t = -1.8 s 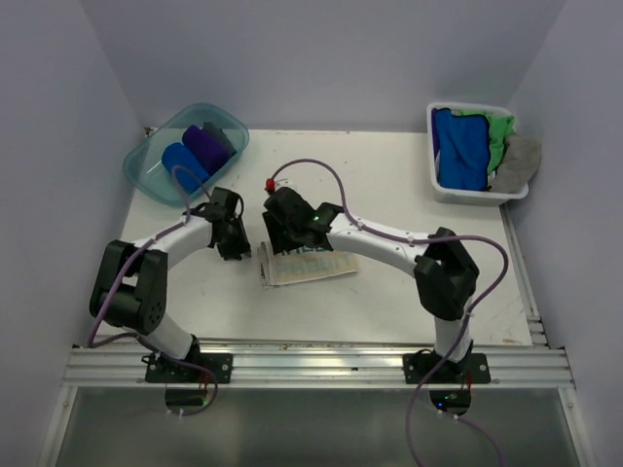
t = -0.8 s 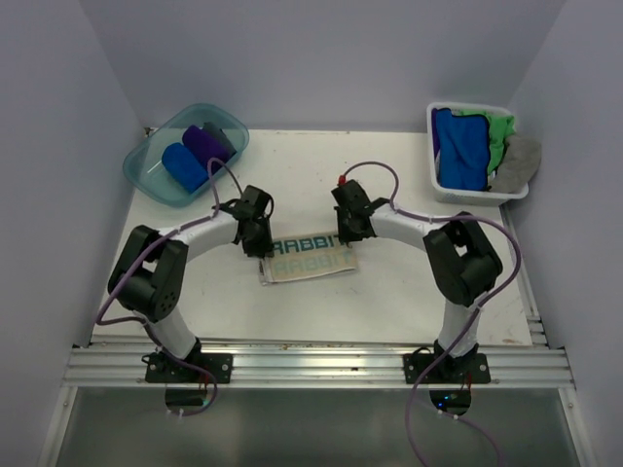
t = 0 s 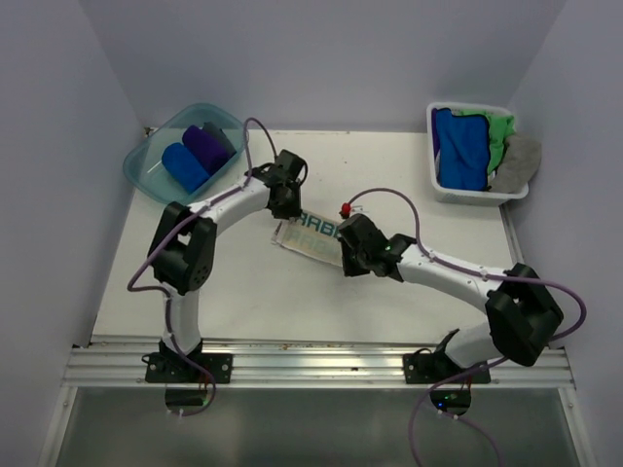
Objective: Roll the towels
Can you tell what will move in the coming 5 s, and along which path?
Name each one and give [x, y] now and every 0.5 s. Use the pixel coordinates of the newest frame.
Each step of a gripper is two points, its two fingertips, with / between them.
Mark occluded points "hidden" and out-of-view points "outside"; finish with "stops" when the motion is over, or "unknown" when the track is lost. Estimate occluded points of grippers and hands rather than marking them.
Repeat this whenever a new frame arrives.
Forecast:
beige towel with teal lettering: [317, 239] [326, 239] [321, 242] [314, 249] [309, 254] stops
robot's left gripper: [290, 217]/[297, 217] [281, 238]/[287, 237] [283, 214]/[290, 213] [270, 219]/[280, 218] [290, 279]/[295, 279] [290, 273]/[295, 273] [298, 290]/[301, 290] [288, 283]/[297, 283] [282, 295]/[292, 294] [285, 295]/[294, 294] [288, 296]/[296, 295]
robot's right gripper: [346, 267]/[346, 267] [358, 232]/[358, 232] [342, 263]/[342, 263] [335, 268]/[336, 268] [326, 279]/[327, 279] [331, 282]/[331, 282] [323, 287]/[323, 287] [328, 281]/[333, 280] [332, 291]/[341, 289] stops

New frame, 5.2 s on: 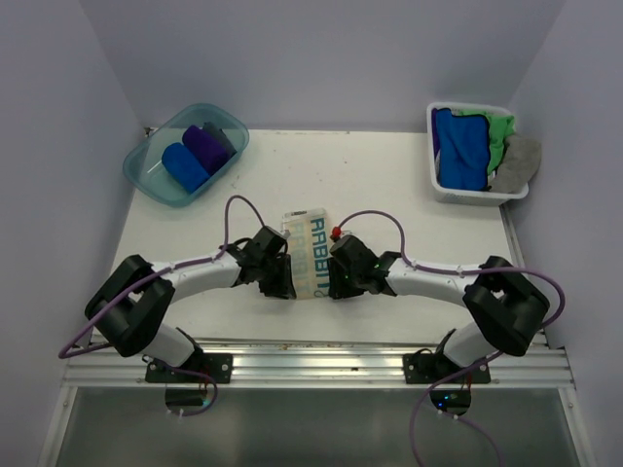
robot's right gripper: [330, 294]/[339, 292] [333, 293]/[333, 293] [334, 287]/[334, 287] [333, 289]/[336, 289] [336, 293]/[340, 292] [335, 287]/[339, 286] [329, 284]/[329, 284] [330, 282]/[335, 281] [332, 295]/[341, 293] [335, 293]/[335, 293] [334, 290]/[334, 290]

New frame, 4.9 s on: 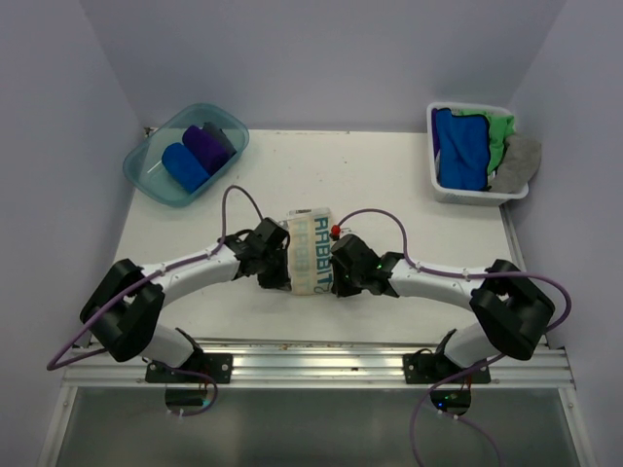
beige towel with teal lettering: [311, 252] [311, 252] [311, 252] [314, 249] [311, 240] [312, 231] [312, 237] [310, 245] [310, 249] stops
robot's left gripper: [290, 288]/[291, 288] [285, 294]/[294, 293] [292, 293]/[292, 293] [295, 282]/[295, 282] [295, 263]/[295, 263] [291, 251]/[291, 251] [287, 282]/[287, 282] [285, 284]/[285, 284] [280, 283]/[280, 283] [278, 282]/[278, 282] [265, 277]/[278, 274]
robot's right gripper: [334, 290]/[334, 290] [334, 290]/[334, 290] [334, 290]/[334, 290] [335, 285]/[335, 285] [329, 268]/[329, 268] [330, 255]/[330, 255] [334, 283]/[334, 283] [334, 285]/[342, 282] [306, 293]/[313, 281] [303, 287]/[308, 277] [303, 282]/[303, 282]

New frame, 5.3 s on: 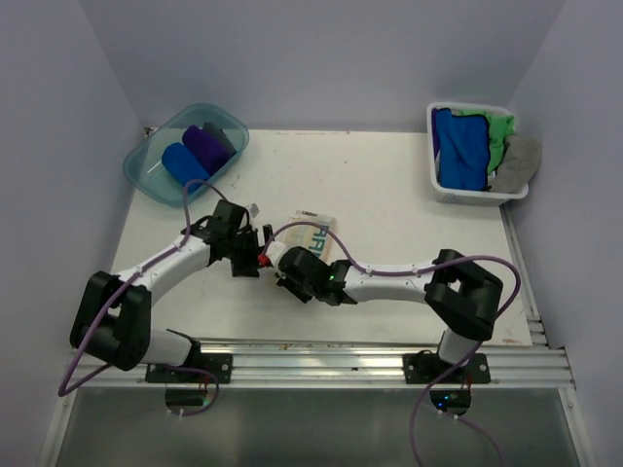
beige towel with teal lettering: [306, 250] [305, 250] [305, 250] [305, 250] [305, 250] [304, 252] [301, 255] [296, 261] stops
robot's left gripper: [260, 274]/[284, 267] [266, 289]/[286, 280] [274, 283]/[287, 275] [283, 280]/[283, 280] [281, 283]/[281, 283] [276, 283]/[281, 280] [262, 275]/[278, 265] [256, 267]/[268, 260] [257, 267]/[268, 261] [266, 264]/[274, 259] [270, 261]/[277, 256]
robot's right gripper: [295, 285]/[295, 285] [296, 284]/[296, 284] [295, 284]/[295, 284] [290, 292]/[301, 277] [283, 298]/[290, 282] [286, 289]/[286, 289] [283, 287]/[283, 287] [272, 277]/[272, 277] [274, 275]/[274, 275] [275, 272]/[275, 272] [278, 272]/[278, 272]

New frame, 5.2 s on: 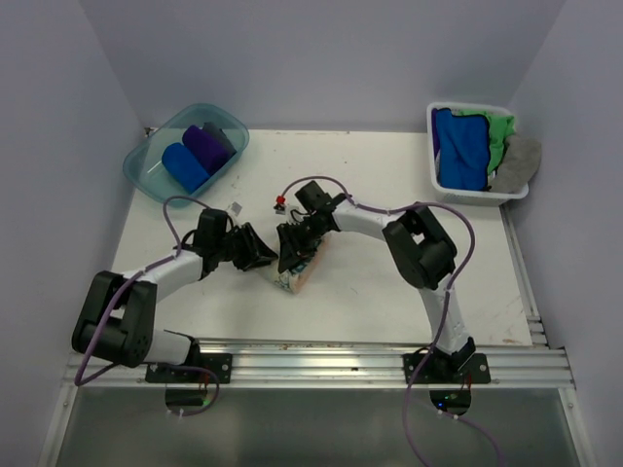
robot's left gripper: [270, 261]/[277, 256] [269, 264]/[275, 259] [268, 263]/[275, 258] [258, 254]/[272, 245] [259, 276]/[276, 264] [269, 274]/[273, 271] [269, 274]/[273, 270] [269, 274]/[273, 270] [269, 274]/[273, 270] [268, 273]/[273, 270] [258, 271]/[275, 259]
robot's right gripper: [280, 271]/[286, 270] [283, 259]/[285, 257] [288, 271]/[289, 270] [293, 266]/[293, 266] [292, 267]/[293, 267] [290, 273]/[300, 264] [280, 285]/[288, 272] [281, 273]/[289, 259] [277, 285]/[284, 272] [283, 285]/[290, 271] [285, 274]/[286, 274]

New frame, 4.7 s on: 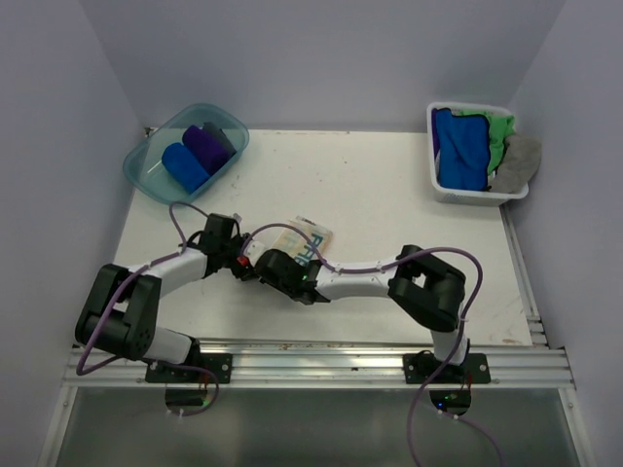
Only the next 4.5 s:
robot's left gripper: [266, 273]/[273, 268] [253, 268]/[274, 255] [253, 273]/[275, 260] [258, 272]/[276, 259] [270, 270]/[277, 265] [271, 269]/[275, 266] [271, 269]/[275, 266] [271, 269]/[275, 266] [261, 271]/[277, 259] [258, 267]/[277, 253]
robot's right gripper: [286, 274]/[287, 273] [281, 278]/[281, 278] [281, 270]/[281, 270] [279, 270]/[279, 270] [281, 274]/[281, 274] [282, 262]/[294, 256] [268, 288]/[276, 276] [277, 285]/[285, 271] [285, 267]/[285, 267] [283, 269]/[283, 269]

